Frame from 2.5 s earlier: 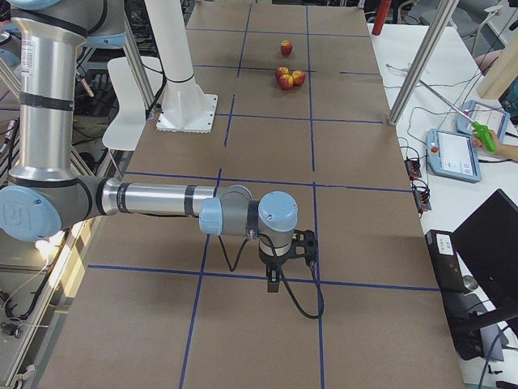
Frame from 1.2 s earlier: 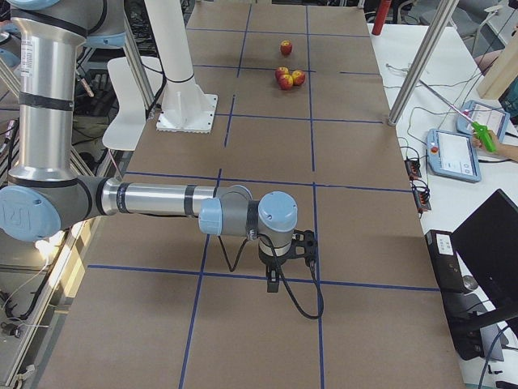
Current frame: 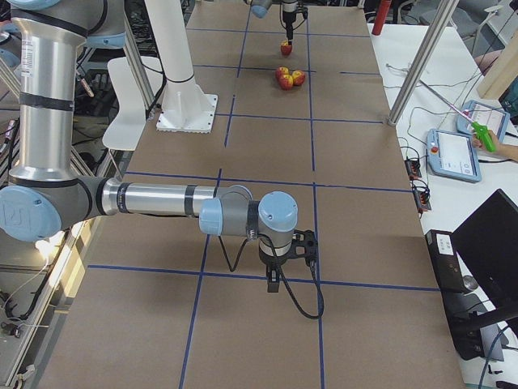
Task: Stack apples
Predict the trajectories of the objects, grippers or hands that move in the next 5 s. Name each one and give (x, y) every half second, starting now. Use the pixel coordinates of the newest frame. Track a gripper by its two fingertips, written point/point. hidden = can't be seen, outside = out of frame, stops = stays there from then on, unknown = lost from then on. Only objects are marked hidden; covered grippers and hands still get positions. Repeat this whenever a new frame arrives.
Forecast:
red-yellow apple: (286, 48) (286, 48) (286, 48) (286, 50) (289, 56) (292, 61) (290, 64) (289, 65) stops
robot's left gripper: (287, 44)/(288, 52) (286, 46)/(287, 54) (285, 49)/(286, 57) (285, 52)/(285, 58) (293, 55)/(294, 59) (291, 65)/(292, 69) (288, 69)/(289, 74) (287, 70)/(288, 75) (287, 70)/(288, 75) (286, 68)/(287, 75) (296, 46)/(297, 53)

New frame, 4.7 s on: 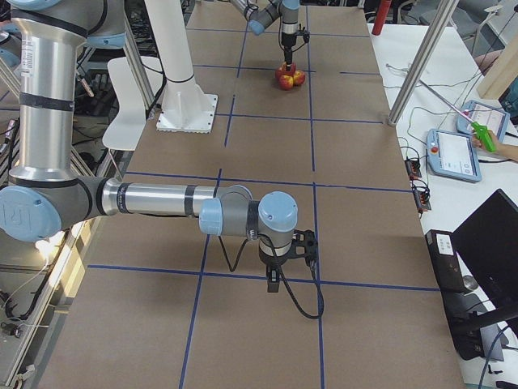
robot's left gripper: (287, 65)/(288, 71) (300, 34)/(300, 41) (299, 7)/(296, 15) outside outside stops

